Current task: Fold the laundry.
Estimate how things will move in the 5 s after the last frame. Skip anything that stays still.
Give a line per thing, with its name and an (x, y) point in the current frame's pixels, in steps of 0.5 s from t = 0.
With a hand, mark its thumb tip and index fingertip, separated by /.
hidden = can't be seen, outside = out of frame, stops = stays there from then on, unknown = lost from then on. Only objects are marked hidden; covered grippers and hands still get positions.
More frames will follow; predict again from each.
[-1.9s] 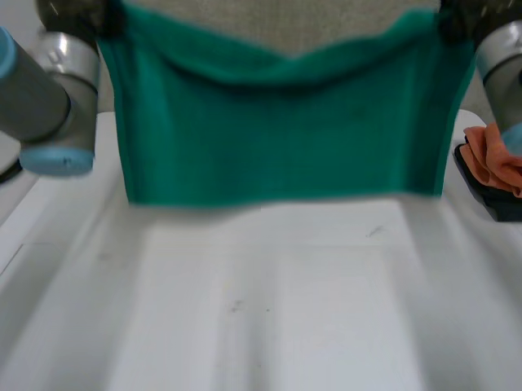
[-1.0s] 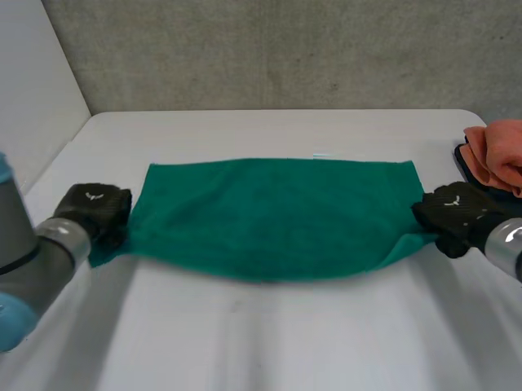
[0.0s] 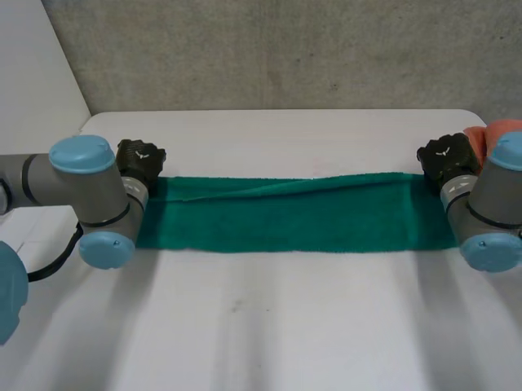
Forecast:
green towel: (295, 214) (295, 221) (294, 220) (290, 218) (290, 218) (290, 217) (291, 216) (291, 216) (291, 216) (283, 219) (274, 222)
left robot hand: (157, 187)/(162, 160) (161, 197)/(172, 145) (164, 194)/(178, 139) (165, 176)/(177, 118) (219, 196)/(238, 143) (216, 184)/(232, 134) (199, 198)/(214, 142) (192, 217)/(208, 157) (189, 217)/(205, 154) (171, 213)/(185, 147) (150, 208)/(161, 140)
right robot hand: (430, 187)/(421, 157) (421, 209)/(405, 156) (410, 224)/(392, 170) (419, 242)/(400, 183) (416, 257)/(396, 196) (418, 264)/(397, 203) (431, 255)/(412, 203) (448, 243)/(432, 208) (448, 251)/(436, 214) (376, 254)/(356, 216) (287, 256)/(255, 218)

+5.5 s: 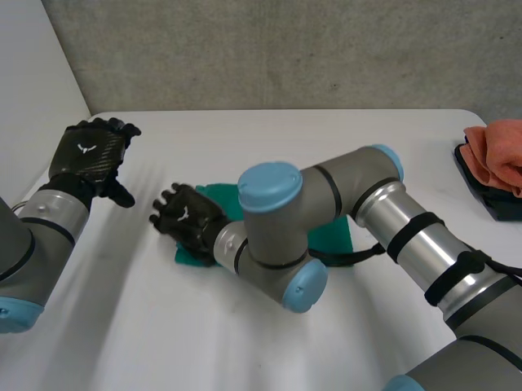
green towel: (264, 226) (264, 226) (264, 226) (281, 230) (324, 242) (311, 242) (307, 247) (306, 247) (305, 245) (303, 243) (311, 230)
left robot hand: (129, 203)/(137, 132) (159, 209)/(170, 138) (188, 215)/(204, 145) (206, 217)/(223, 146) (206, 213)/(223, 140) (234, 215)/(251, 139) (271, 256)/(287, 183) (267, 280)/(284, 211) (266, 259)/(296, 182) (266, 238)/(308, 154) (266, 224)/(315, 135)
right robot hand: (198, 257)/(153, 219) (254, 262)/(221, 218) (311, 266)/(289, 216) (357, 259)/(341, 209) (391, 235)/(371, 194) (316, 240)/(296, 192) (351, 251)/(334, 184) (341, 279)/(320, 220) (330, 283)/(306, 221) (319, 288)/(292, 222) (324, 272)/(299, 212)

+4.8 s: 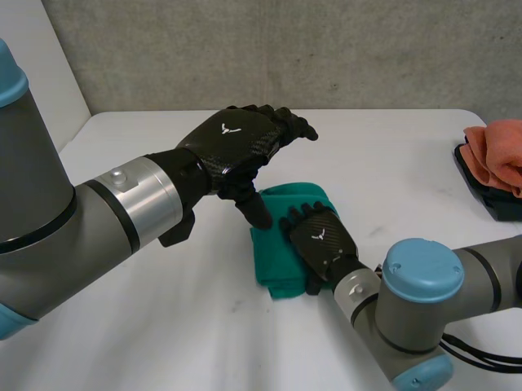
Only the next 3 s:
green towel: (303, 242) (322, 211) (404, 162) (495, 51) (502, 136) (501, 135) (499, 140)
left robot hand: (266, 225)/(315, 137) (267, 223)/(315, 133) (266, 220)/(314, 128) (266, 219)/(312, 127) (268, 221)/(314, 128) (268, 218)/(314, 124) (265, 209)/(312, 109)
right robot hand: (312, 291)/(284, 223) (341, 244)/(321, 196) (427, 176)/(409, 143) (514, 31)/(504, 8) outside outside outside

